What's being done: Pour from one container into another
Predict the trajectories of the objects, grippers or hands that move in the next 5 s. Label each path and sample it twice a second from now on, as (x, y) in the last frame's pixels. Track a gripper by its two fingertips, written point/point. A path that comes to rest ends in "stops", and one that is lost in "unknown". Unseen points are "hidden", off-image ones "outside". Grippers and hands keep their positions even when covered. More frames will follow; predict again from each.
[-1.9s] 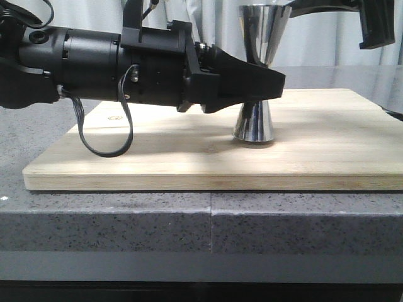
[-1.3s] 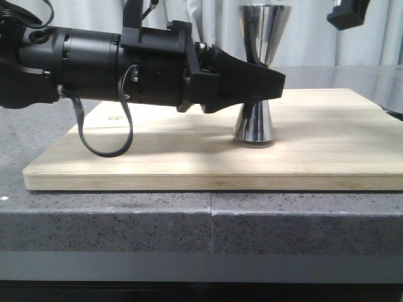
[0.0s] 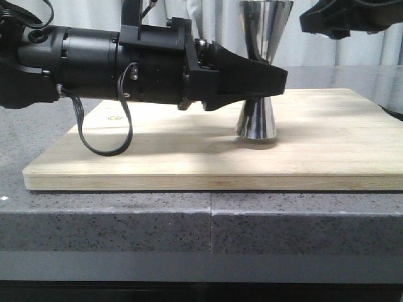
steel double-cone jigger: (261, 69) (239, 47) (238, 47) (238, 49) (237, 50) (237, 50) (237, 50) (237, 52) (225, 52) (198, 49) (193, 57)
small clear glass beaker: (326, 11) (320, 36) (313, 65) (309, 82) stops
robot's left gripper: (282, 81)/(287, 82) (262, 55)/(266, 56) (259, 53)/(263, 54) (258, 55)/(263, 57) (258, 57)/(262, 58) (258, 57)/(262, 58) (258, 57)/(262, 58) (257, 59)/(261, 60) (246, 61)/(250, 62) (216, 56)/(220, 57) (211, 63)/(215, 64)
robot's right gripper: (311, 22)/(333, 13) (302, 47)/(324, 40) (293, 74)/(313, 68) (287, 90)/(307, 85) (287, 90)/(307, 85) (286, 90)/(309, 85) (284, 79)/(315, 74) (283, 62)/(315, 57) (293, 1)/outside outside outside

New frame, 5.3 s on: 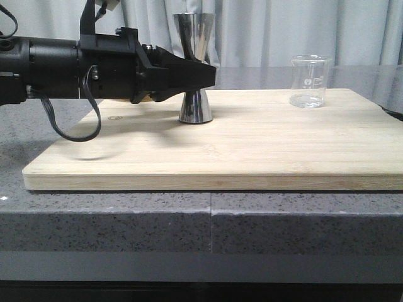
robot's left gripper: (213, 75)/(217, 76) (213, 75)/(217, 76) (215, 76)/(219, 78) (213, 75)/(223, 79) (212, 73)/(224, 79) (196, 73)/(206, 78) (182, 61)/(190, 66) (114, 18)/(120, 17) outside outside outside

